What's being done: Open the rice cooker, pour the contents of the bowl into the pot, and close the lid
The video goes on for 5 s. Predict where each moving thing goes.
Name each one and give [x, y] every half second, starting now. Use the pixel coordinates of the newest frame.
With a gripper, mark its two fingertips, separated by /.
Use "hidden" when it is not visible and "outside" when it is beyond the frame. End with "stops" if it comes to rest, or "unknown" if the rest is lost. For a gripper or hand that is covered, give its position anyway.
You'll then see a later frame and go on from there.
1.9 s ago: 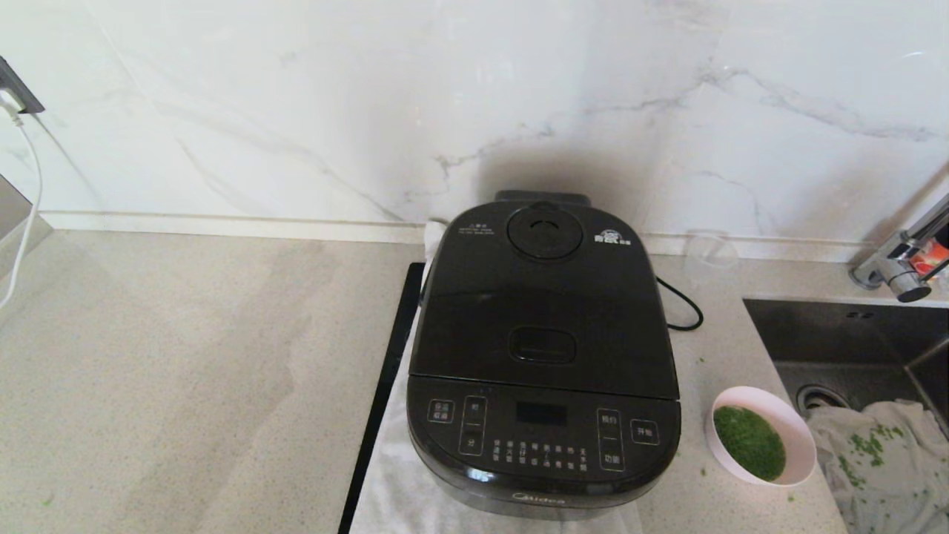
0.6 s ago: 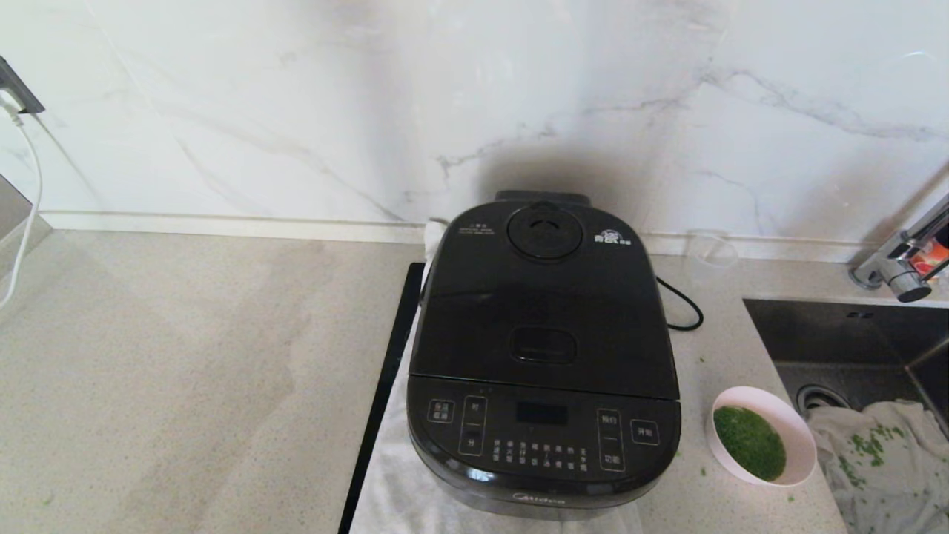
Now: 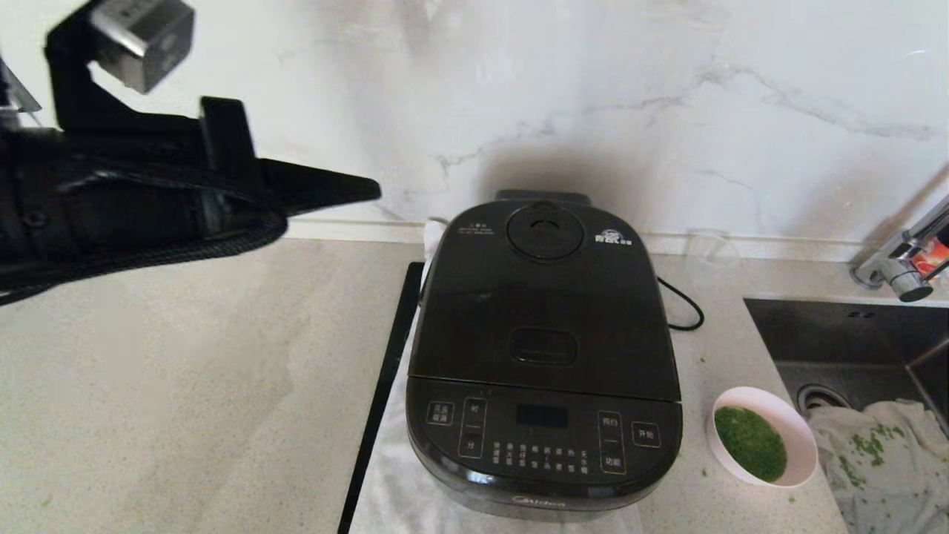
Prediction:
black rice cooker lid: [544, 301] [544, 301] [544, 301] [544, 301] [544, 301] [551, 285] [563, 244] [568, 194] [573, 143] [575, 123] [575, 123]
robot's left gripper: [377, 199]/[377, 199] [467, 270]/[468, 270] [514, 309]/[515, 309] [526, 348]/[527, 348] [523, 357]/[524, 357] [533, 300]/[534, 300] [481, 145]/[483, 145] [313, 60]/[314, 59] [327, 375]/[328, 375] [450, 309]/[451, 309] [506, 244]/[507, 244]

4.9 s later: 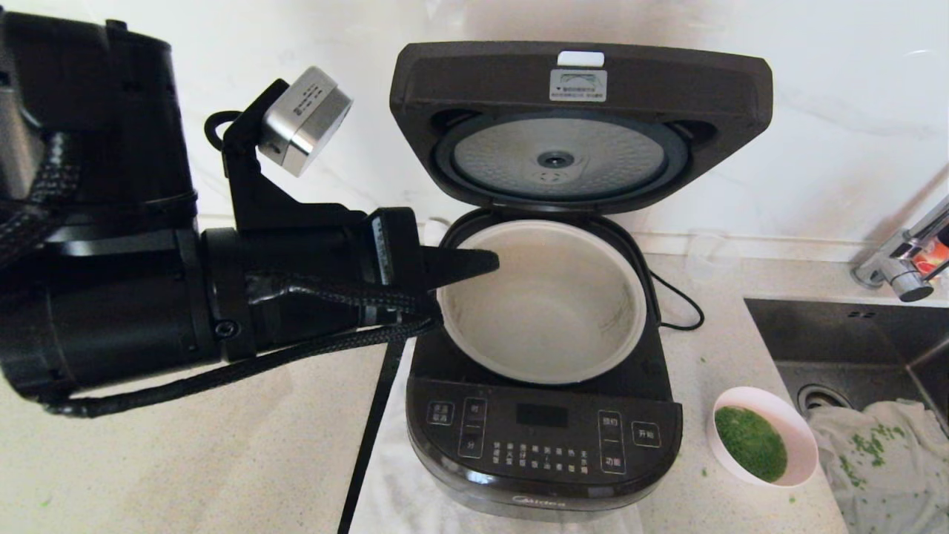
black rice cooker lid: [575, 123] [575, 123] [575, 122] [575, 119] [577, 101] [577, 92] stops
robot's left gripper: [494, 272]/[495, 272] [534, 200]/[534, 199] [548, 158]/[549, 158] [558, 142]/[560, 141] [557, 117]/[558, 117] [555, 105]/[556, 104] [554, 104]/[555, 103] [554, 106]/[555, 105] [542, 88]/[543, 88] [521, 100]/[522, 100] [405, 206]/[406, 206]

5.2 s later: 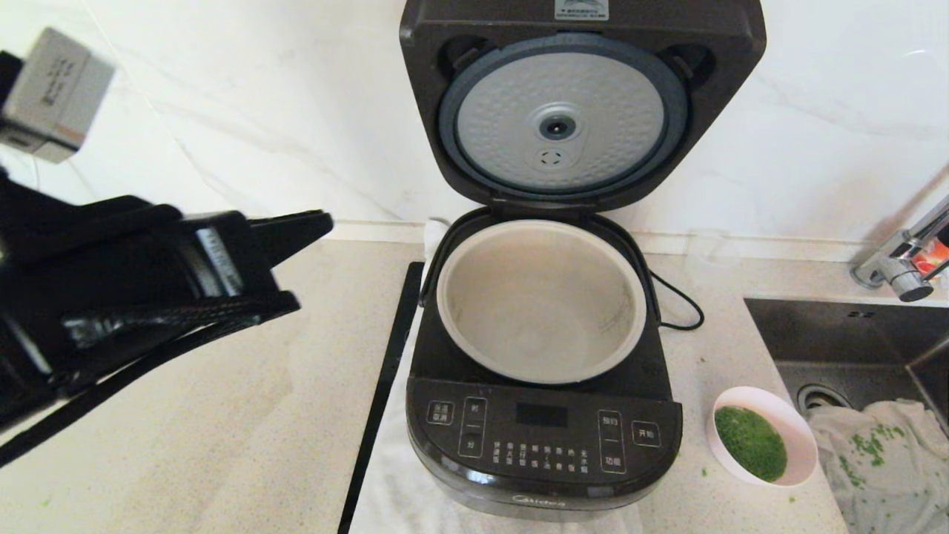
robot's left gripper: [333, 228]/[334, 228] [46, 315]/[48, 315] outside outside stops

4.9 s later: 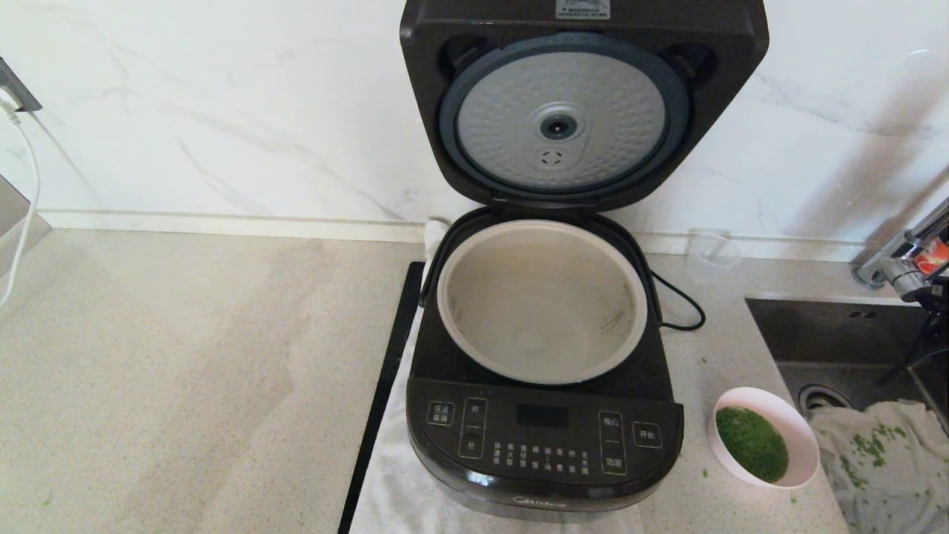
robot's right gripper: outside outside outside outside outside outside outside [944, 239]/[945, 240] [947, 245]/[948, 246] outside outside

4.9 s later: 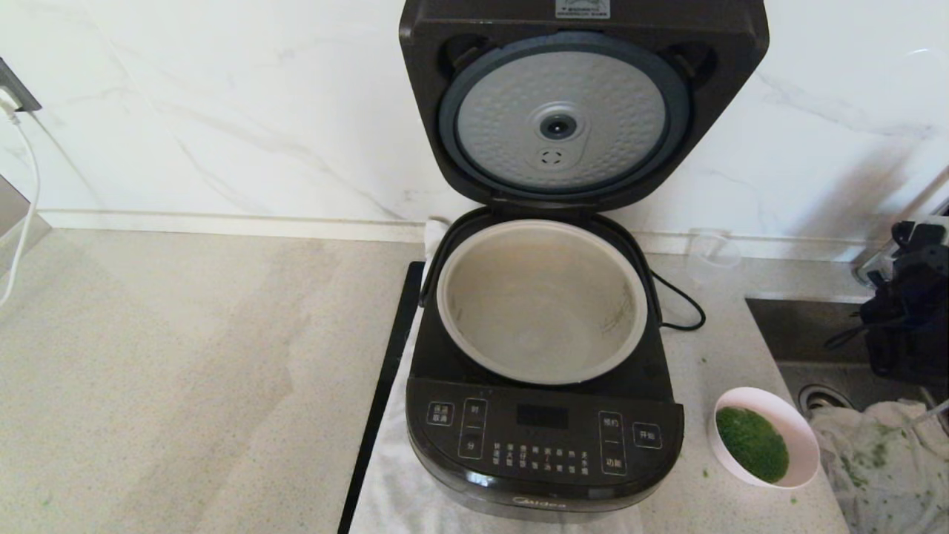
robot's right gripper: outside outside [898, 245]/[900, 245] [862, 296]/[864, 296] [884, 464]/[885, 464] outside outside outside [794, 531]/outside [789, 499]/[868, 527] [783, 476]/[862, 509]

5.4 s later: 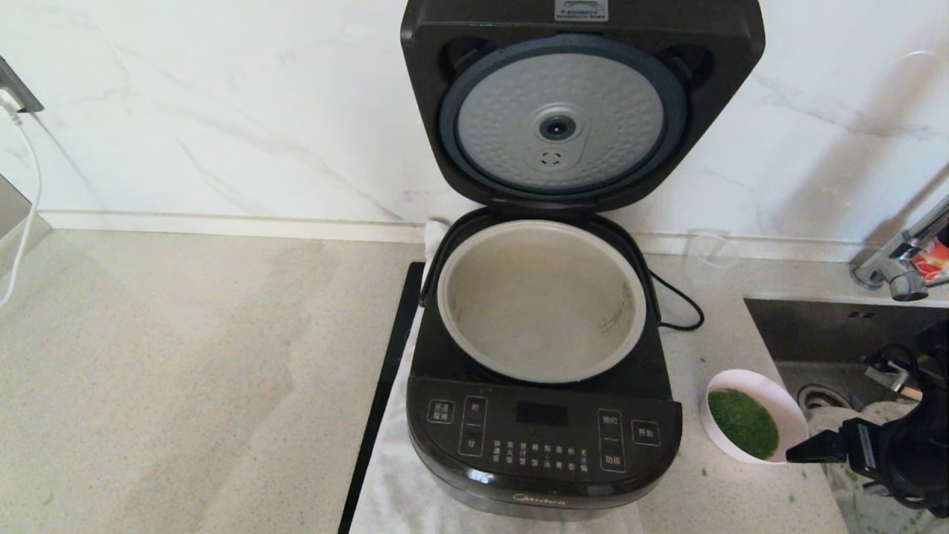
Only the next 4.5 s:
pink bowl of chopped greens: [755, 417] [755, 417] [755, 417] [756, 418] [763, 416] [800, 397] [870, 378] [929, 384] hidden hidden
robot's right gripper: [789, 457]/[868, 490] [777, 430]/[852, 465] [767, 429]/[839, 462] [776, 440]/[802, 452] [785, 437]/[787, 438] [822, 418]/[824, 419] [910, 408]/[912, 410] outside outside outside

